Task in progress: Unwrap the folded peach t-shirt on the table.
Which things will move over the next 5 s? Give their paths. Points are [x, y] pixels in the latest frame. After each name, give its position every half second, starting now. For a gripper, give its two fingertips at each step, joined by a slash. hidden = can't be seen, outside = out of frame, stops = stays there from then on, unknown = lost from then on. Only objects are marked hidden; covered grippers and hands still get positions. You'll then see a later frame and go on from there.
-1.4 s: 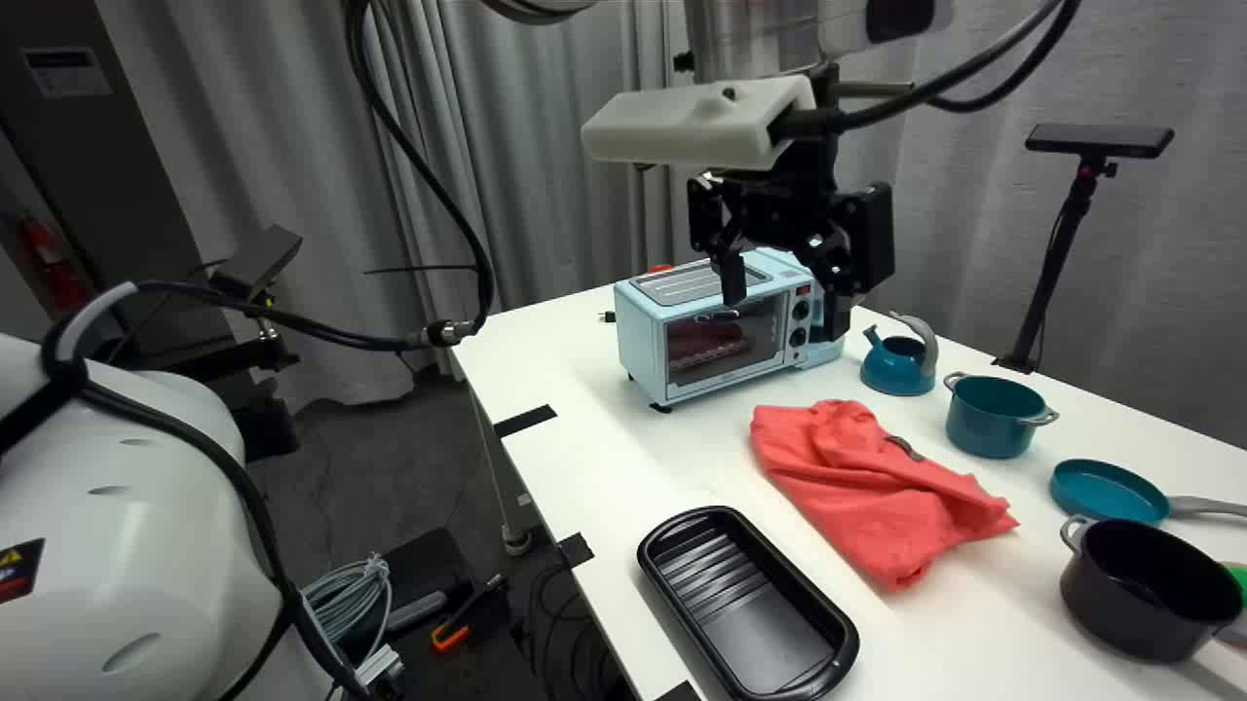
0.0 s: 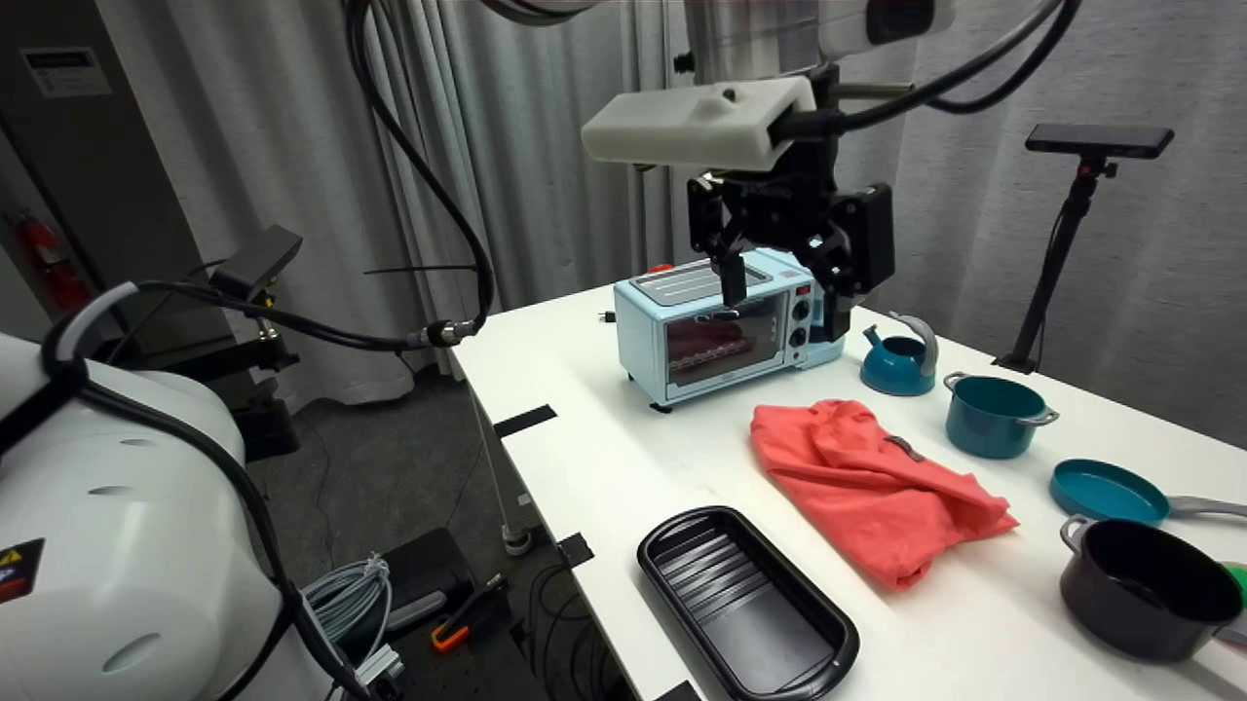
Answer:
gripper: [837, 334]/[743, 304] [837, 339]/[743, 309] [863, 392]/[779, 357] [878, 433]/[808, 396] [909, 450]/[841, 413] [931, 455]/[861, 416] [883, 428]/[823, 395] [840, 417]/[789, 389] [860, 435]/[810, 406] [873, 438]/[839, 417] [874, 424]/[869, 420]

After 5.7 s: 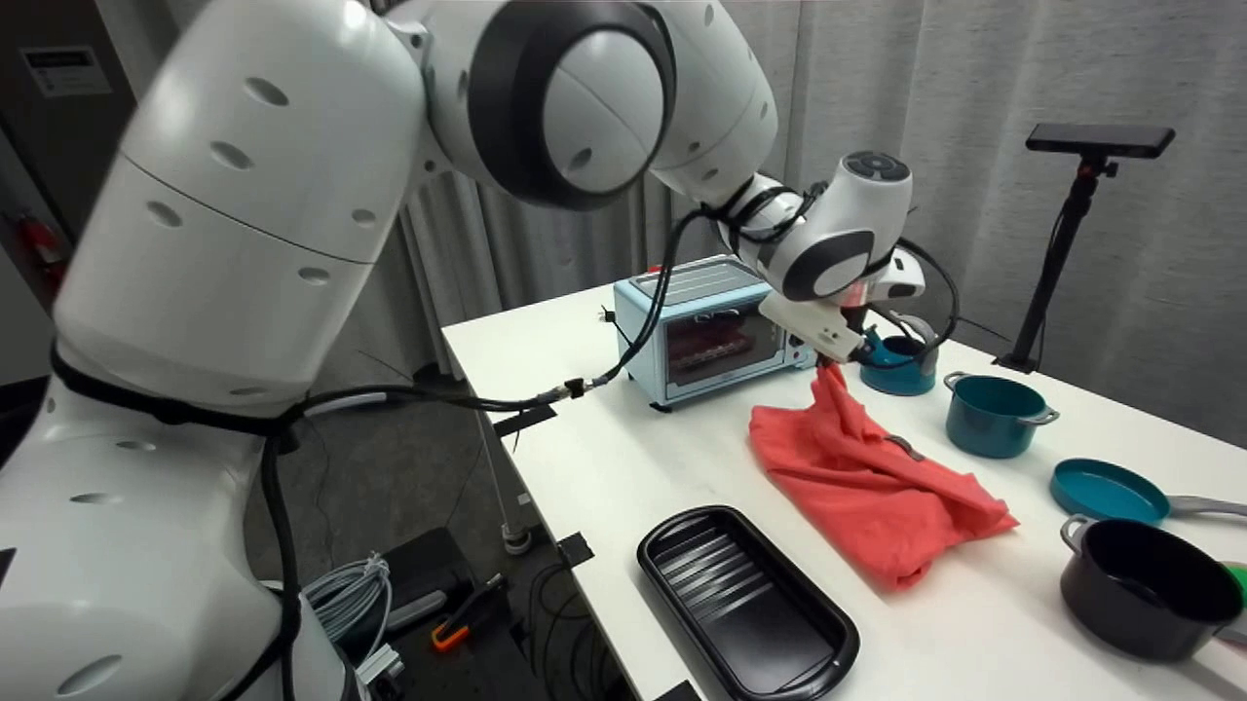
peach t-shirt: [871, 483] [862, 473] [838, 475] [806, 490] stops
gripper: [826, 370]/[825, 369] [752, 333]/[751, 332] [651, 353]/[650, 352] [586, 395]/[571, 383] [638, 414]/[589, 379] [713, 448]/[655, 406] [763, 498]/[705, 458] [816, 513]/[756, 480] [806, 501]/[770, 479] [799, 483]/[794, 480] [795, 488]/[792, 486]

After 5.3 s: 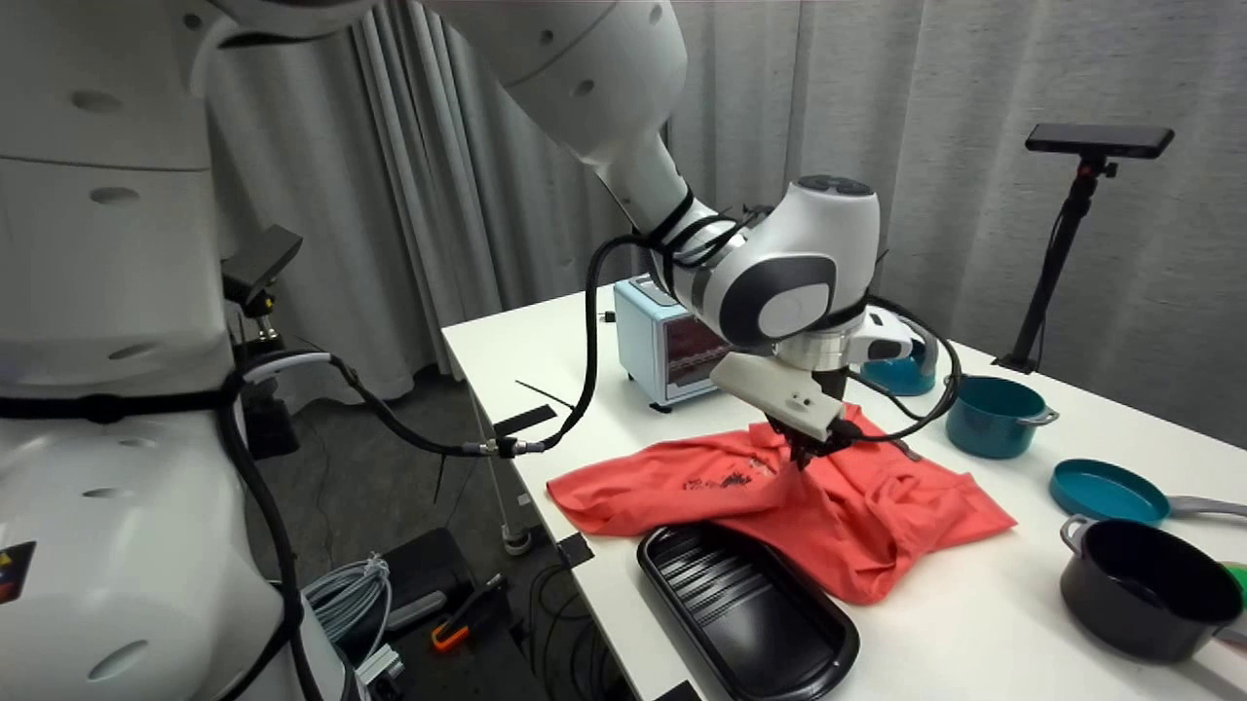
peach t-shirt: [803, 495] [799, 493] [782, 518] stops
gripper: [801, 466]/[798, 465] [784, 466]/[780, 465] [736, 537]/[721, 531] [757, 569]/[686, 543] [789, 528]/[703, 497] [802, 469]/[732, 442] [808, 448]/[750, 424] [823, 441]/[767, 417] [810, 438]/[755, 415] [779, 434]/[729, 412] [774, 445]/[727, 422]

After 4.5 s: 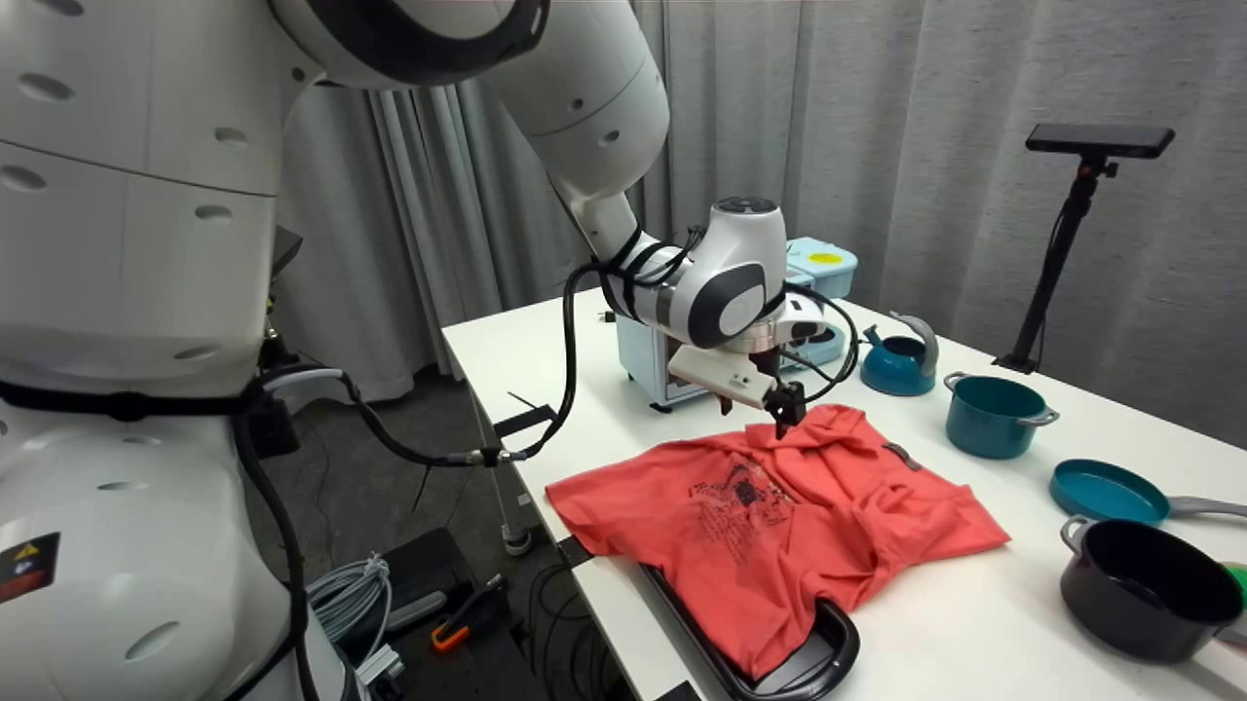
peach t-shirt: [779, 522] [779, 522] [779, 522] [779, 522] [779, 520] [786, 521] [795, 521] [816, 527] [837, 544] [826, 546] [818, 545]
gripper: [778, 434]/[728, 412] [775, 445]/[728, 422] [778, 442]/[748, 427] [771, 433]/[768, 432] [805, 415]/[804, 414] [905, 404]/[904, 404] [1038, 466]/[1036, 465] [1141, 514]/[1138, 513] [1245, 575]/[1243, 574] outside/[1181, 552] [1086, 482]/[987, 448]

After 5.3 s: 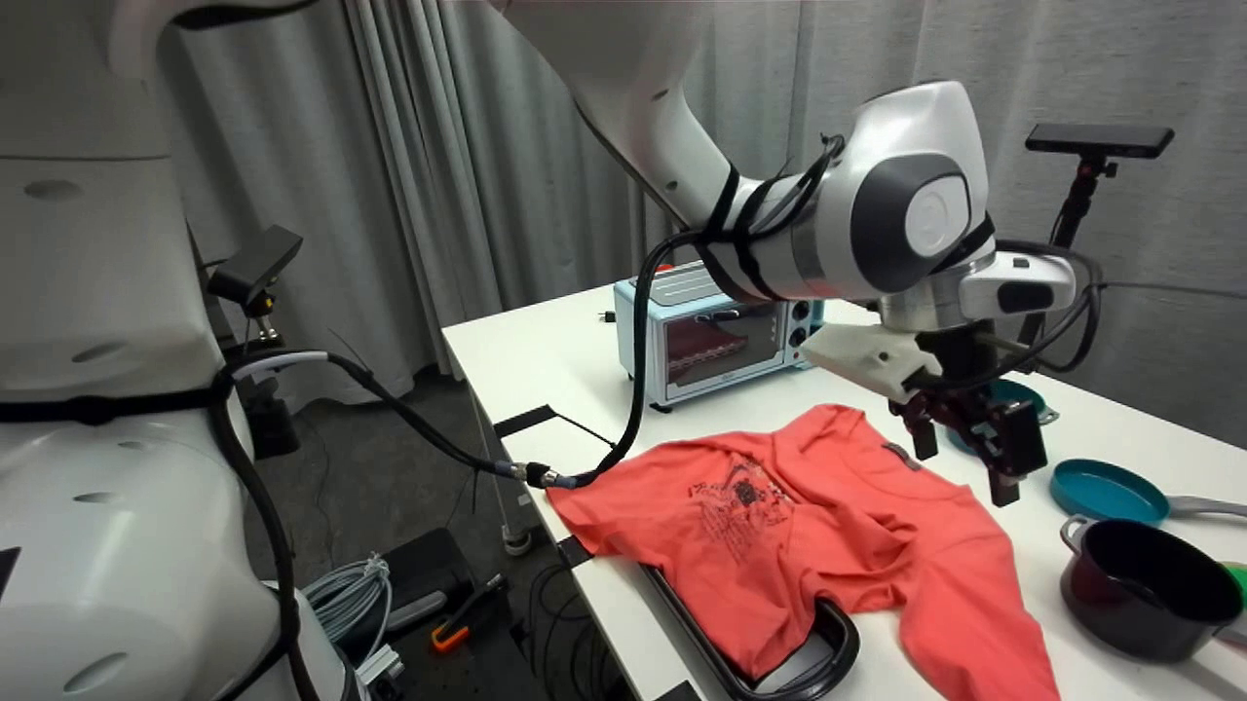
gripper: [1007, 498]/[933, 457] [931, 554]/[875, 505] [908, 568]/[859, 518] [899, 566]/[868, 532] [887, 543]/[883, 538] [880, 475]/[877, 472] [807, 359]/[804, 356] [723, 302]/[720, 300] [680, 307]/[675, 301] [682, 326]/[652, 298] [722, 334]/[673, 300]

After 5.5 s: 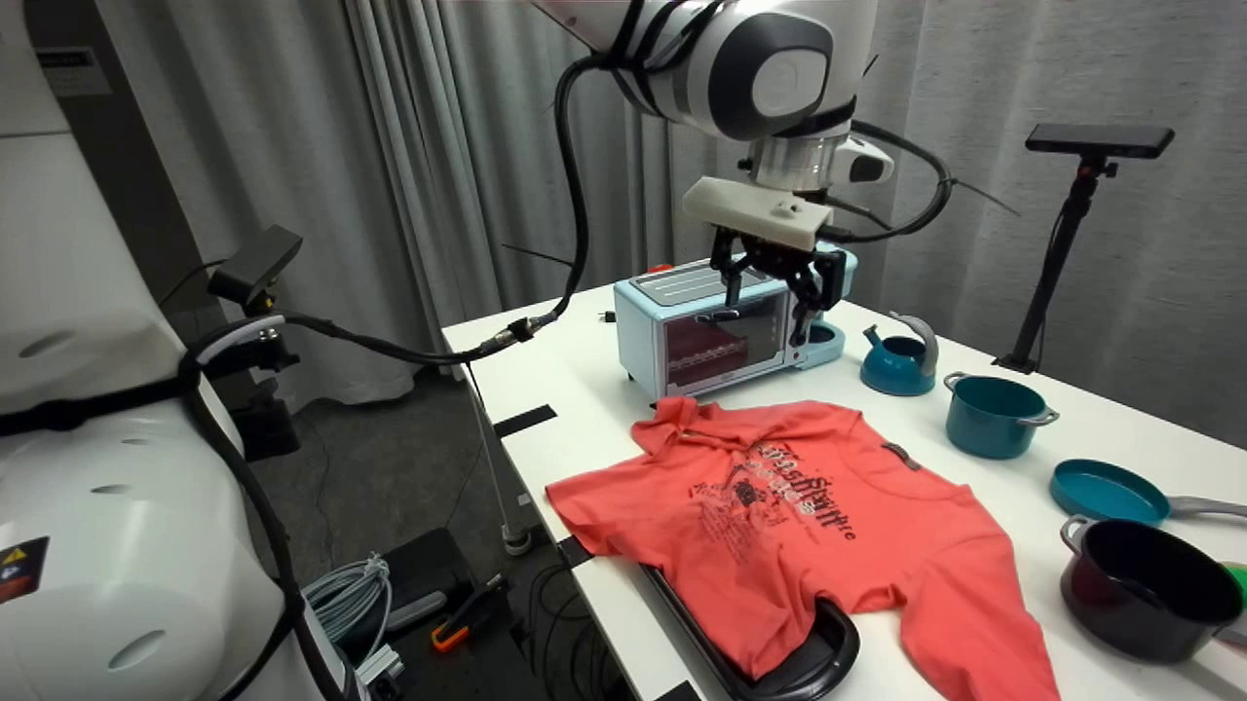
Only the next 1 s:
gripper: [801, 331]/[737, 306] [857, 284]/[782, 267] [865, 242]/[787, 229]

